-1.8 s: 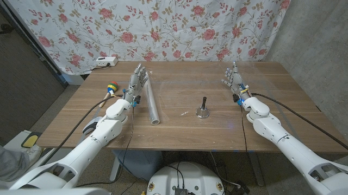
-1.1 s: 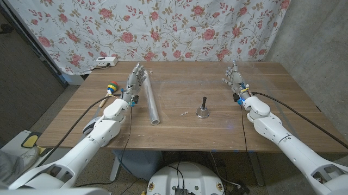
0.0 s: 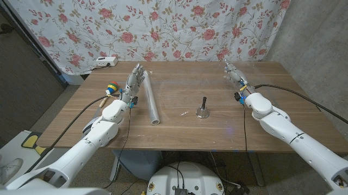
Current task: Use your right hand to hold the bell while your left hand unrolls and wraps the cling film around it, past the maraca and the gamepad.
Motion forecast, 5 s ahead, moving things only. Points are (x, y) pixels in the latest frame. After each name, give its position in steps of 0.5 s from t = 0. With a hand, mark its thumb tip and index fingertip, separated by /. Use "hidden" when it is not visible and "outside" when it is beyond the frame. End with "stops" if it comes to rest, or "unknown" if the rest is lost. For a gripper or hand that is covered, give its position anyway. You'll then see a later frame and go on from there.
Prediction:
left robot hand: (139, 67)/(139, 63) (139, 67)/(139, 63) (141, 67)/(140, 63) (143, 67)/(143, 63) (144, 67)/(144, 64) (144, 67)/(144, 64) (144, 67)/(144, 63) (144, 67)/(144, 63) stops
right robot hand: (226, 64)/(225, 60) (221, 63)/(222, 60) (219, 64)/(222, 62) (219, 66)/(222, 63) (220, 67)/(222, 65) (220, 69)/(222, 66) (220, 71)/(222, 67) (218, 75)/(220, 69) (217, 77)/(219, 71) (215, 79)/(218, 72) (212, 81)/(215, 75)

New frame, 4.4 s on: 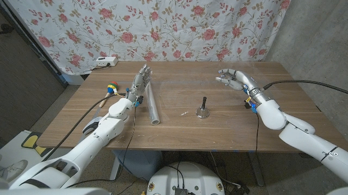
right robot hand: (215, 79)/(219, 72) (213, 81)/(216, 74) (210, 83)/(213, 77) (209, 86)/(211, 78) (208, 88)/(210, 80) (206, 90)/(208, 81) (203, 92)/(205, 84) (202, 94)/(203, 87) (201, 97)/(202, 89) (200, 100)/(201, 92) (200, 101)/(201, 94)

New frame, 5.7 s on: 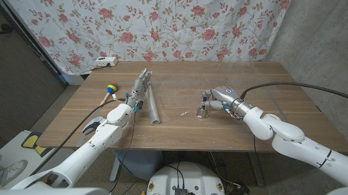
silver handbell with black handle: (203, 110) (203, 110) (204, 110) (204, 110) (197, 106) (196, 99) (198, 95) (200, 91) (202, 88) (202, 85) (202, 82)
right robot hand: (200, 103)/(201, 96) (201, 103)/(201, 97) (202, 103)/(200, 98) (202, 103)/(200, 99) (203, 101)/(200, 99) (207, 96)/(202, 94) (210, 93)/(205, 90) (212, 90)/(207, 86) (214, 87)/(209, 83) (215, 84)/(209, 80) (216, 81)/(211, 77)

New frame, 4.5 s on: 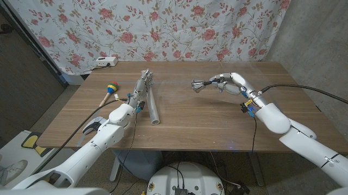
silver handbell with black handle: (202, 85) (202, 82) (203, 81) (204, 79) (205, 79) (205, 79) (206, 79) (207, 78) stops
left robot hand: (147, 72)/(148, 68) (147, 72)/(148, 68) (147, 70)/(148, 66) (147, 68)/(147, 64) (147, 66)/(147, 63) (146, 63)/(145, 61) (144, 59)/(143, 57) (145, 58)/(143, 54) (148, 59)/(143, 50) (151, 64)/(144, 48) (151, 66)/(146, 49)
right robot hand: (215, 84)/(209, 80) (216, 81)/(211, 77) (217, 80)/(212, 76) (218, 79)/(212, 74) (218, 78)/(213, 74) (219, 78)/(214, 74) (219, 78)/(214, 74) (220, 78)/(215, 74) (220, 77)/(216, 73) stops

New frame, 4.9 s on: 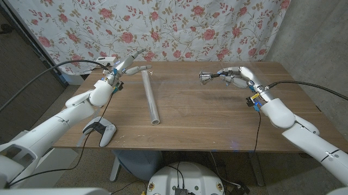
left robot hand: (152, 66)/(146, 49) (150, 68)/(145, 49) (149, 69)/(146, 49) (149, 71)/(148, 51) (147, 73)/(150, 53) (143, 74)/(148, 53) (140, 74)/(147, 55) (139, 76)/(147, 59) (137, 77)/(147, 61) (135, 77)/(147, 62) (134, 79)/(147, 64)

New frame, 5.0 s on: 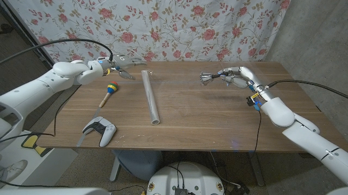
left robot hand: (134, 79)/(147, 64) (134, 80)/(146, 66) (134, 80)/(147, 66) (135, 80)/(147, 66) (135, 80)/(147, 66) (136, 80)/(149, 67) (138, 81)/(149, 69) (139, 82)/(150, 71) (140, 84)/(151, 72) stops

